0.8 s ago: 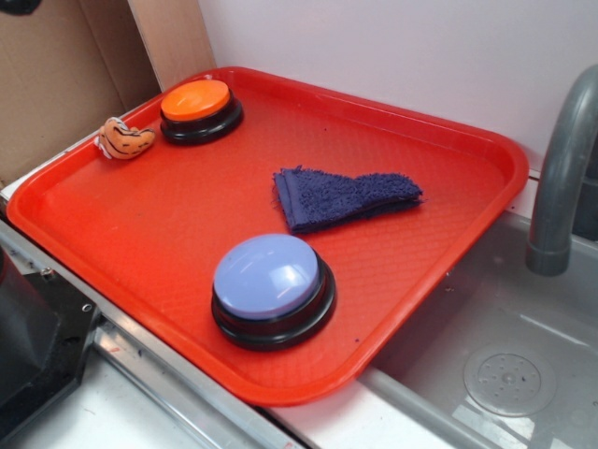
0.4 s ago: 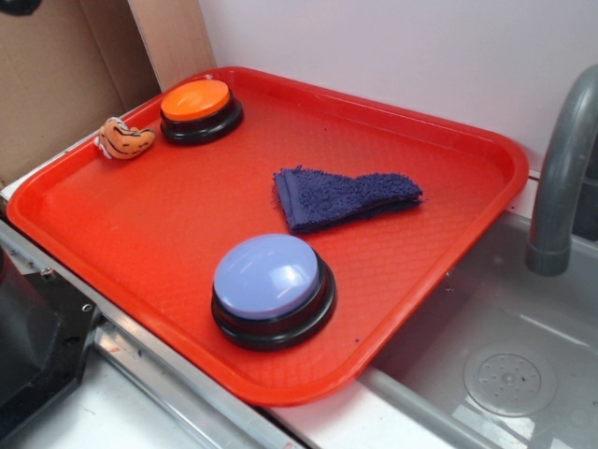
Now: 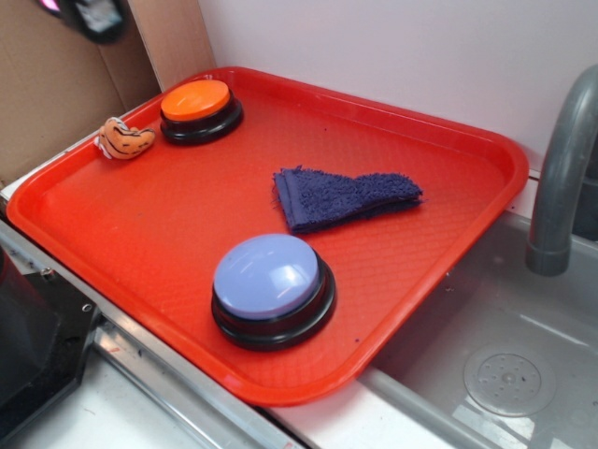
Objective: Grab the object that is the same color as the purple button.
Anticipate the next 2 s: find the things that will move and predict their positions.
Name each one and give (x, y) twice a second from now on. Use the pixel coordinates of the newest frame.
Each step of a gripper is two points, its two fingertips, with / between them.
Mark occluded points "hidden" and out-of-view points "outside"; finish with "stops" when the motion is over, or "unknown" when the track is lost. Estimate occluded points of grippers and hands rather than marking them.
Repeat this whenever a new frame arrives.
robot's right gripper: (73, 22)/(111, 40) (232, 63)/(266, 89) (333, 149)/(361, 181) (371, 185)/(394, 224) (374, 196)/(389, 221)

